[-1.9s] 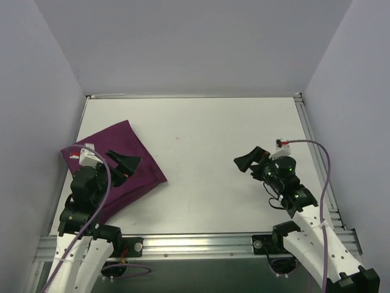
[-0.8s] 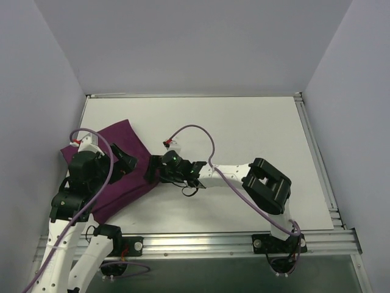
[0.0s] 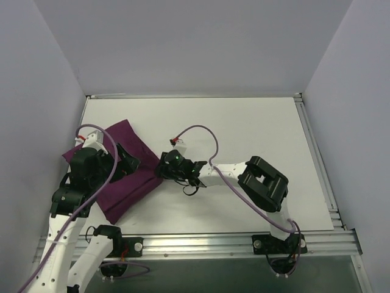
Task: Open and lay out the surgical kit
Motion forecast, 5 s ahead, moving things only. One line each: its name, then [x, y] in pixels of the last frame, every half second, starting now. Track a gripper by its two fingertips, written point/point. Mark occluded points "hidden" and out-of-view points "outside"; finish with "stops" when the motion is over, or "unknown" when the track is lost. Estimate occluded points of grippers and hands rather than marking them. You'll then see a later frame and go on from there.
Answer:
purple cloth wrap: [116, 170] [163, 154] [178, 141] [183, 137] stops
left gripper: [139, 162]/[121, 178] [150, 157]/[130, 171] [170, 152]/[147, 161] [197, 156]/[175, 155] [223, 149]/[209, 158] [227, 153]/[221, 159] [219, 151]/[215, 152] [207, 146]/[203, 147] [218, 153]/[210, 154] [221, 155]/[214, 156] [207, 149]/[204, 150]
right gripper: [157, 173]/[160, 176] [201, 139]/[204, 142] [214, 121]/[223, 124] [237, 123]/[251, 130] [249, 138]/[264, 147] [254, 145]/[269, 154] [253, 145]/[268, 155] [252, 145]/[268, 155] [251, 145]/[267, 155] [250, 146]/[266, 156] [247, 147]/[262, 156]

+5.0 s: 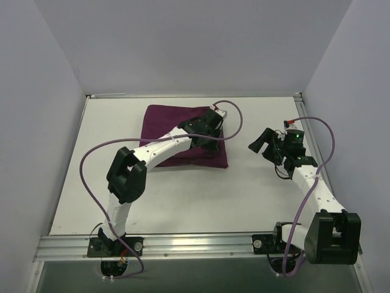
purple cloth wrap: [183, 137] [152, 133] [149, 138] [152, 140] [152, 140] [152, 140] [151, 140] [157, 141] [177, 142] [185, 142] [188, 142]
left gripper: [216, 150]/[213, 151] [96, 132]/[93, 135] [92, 133]/[77, 146] [114, 143]/[91, 161] [119, 147]/[95, 167] [119, 148]/[96, 167] [120, 149]/[97, 168] [123, 151]/[100, 169] [126, 150]/[104, 165] [124, 152]/[111, 161] [123, 156]/[118, 158]
right gripper: [250, 148]/[265, 157] [213, 138]/[229, 143] [178, 141]/[193, 141] [153, 149]/[167, 146] [148, 153]/[159, 151] [150, 153]/[156, 152] [168, 141]/[172, 142] [217, 122]/[221, 123] [265, 122]/[268, 123] [269, 125]/[273, 127] [255, 137]/[259, 138]

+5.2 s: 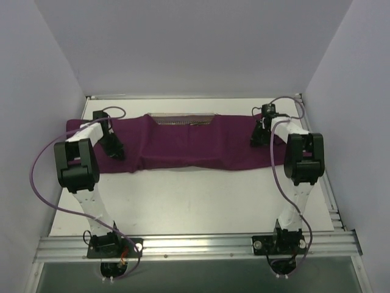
purple cloth wrap: [188, 142] [195, 139] [199, 138] stops
wire mesh instrument tray: [182, 136] [188, 134] [199, 133] stops
left gripper: [124, 157]/[119, 159] [142, 153]/[138, 154] [135, 150]/[131, 151] [128, 141]/[119, 147] [133, 134]/[119, 144] [140, 137]/[125, 146] [141, 137]/[126, 146] [141, 137]/[126, 146] [139, 138]/[124, 147] [136, 137]/[121, 148] [136, 137]/[121, 148]
right gripper: [251, 145]/[255, 146] [266, 137]/[270, 139] [276, 139]/[280, 141] [260, 125]/[269, 129] [248, 111]/[262, 117] [269, 114]/[275, 118] [279, 123]/[283, 126] [280, 127]/[284, 129] [281, 130]/[285, 132] [276, 128]/[282, 132] [277, 134]/[282, 136]

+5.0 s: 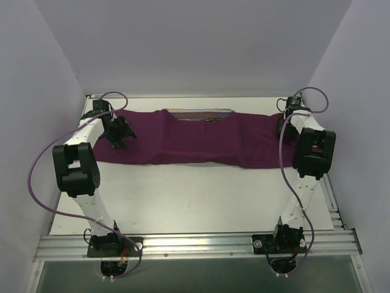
left gripper: [136, 137]/[121, 148] [134, 136]/[118, 147] [129, 133]/[112, 145] [128, 128]/[112, 138] [130, 118]/[117, 124] [135, 113]/[124, 114] [134, 121]/[128, 122] [135, 121]/[130, 123] [133, 121]/[129, 123] [121, 107]/[117, 109] [117, 127]/[113, 128]
right gripper: [277, 134]/[282, 136] [279, 133]/[283, 135] [281, 132]/[285, 135] [280, 136]/[283, 138] [273, 138]/[276, 140] [267, 139]/[271, 141] [267, 138]/[271, 140] [267, 138]/[271, 139] [268, 124]/[272, 126] [285, 116]/[295, 121] [264, 141]/[274, 146]

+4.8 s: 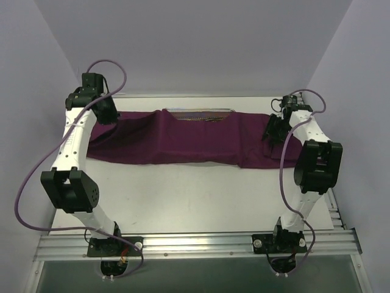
left gripper: [116, 121]/[112, 123] [119, 137]/[115, 138] [120, 137]/[116, 139] [121, 142]/[116, 144] [121, 143]/[116, 145] [121, 143]/[116, 145] [121, 143]/[116, 145] [121, 143]/[116, 145] [115, 142]/[111, 144] [107, 141]/[104, 144] [89, 137]/[86, 141]
right gripper: [263, 139]/[274, 143] [266, 147]/[274, 151] [273, 137]/[277, 140] [290, 117]/[294, 120] [276, 129]/[282, 132] [263, 142]/[271, 145] [261, 149]/[269, 152] [263, 153]/[268, 155] [273, 142]/[277, 144] [287, 128]/[290, 130] [302, 120]/[305, 123]

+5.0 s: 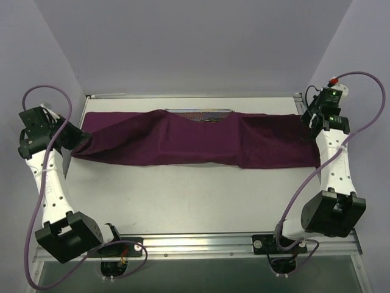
purple cloth wrap: [198, 139] [198, 140] [198, 141] [199, 142] [203, 146] [208, 154] [209, 154] [206, 156] [203, 158] [198, 160] [196, 163]
left gripper: [89, 137]/[87, 141] [77, 155]/[76, 159] [81, 163]/[80, 167] [91, 160]/[90, 164] [100, 153]/[99, 157] [102, 149]/[101, 154] [102, 152]/[101, 156] [91, 172]/[90, 177] [73, 179]/[72, 183] [56, 190]/[54, 194] [70, 177]/[61, 192]
right gripper: [302, 120]/[305, 123] [314, 132]/[316, 135] [317, 144]/[319, 147] [315, 157]/[317, 160] [319, 174]/[321, 178] [324, 182]/[327, 186] [288, 162]/[299, 174] [246, 164]/[260, 170] [222, 169]/[236, 169] [225, 170]/[239, 170] [220, 159]/[235, 159]

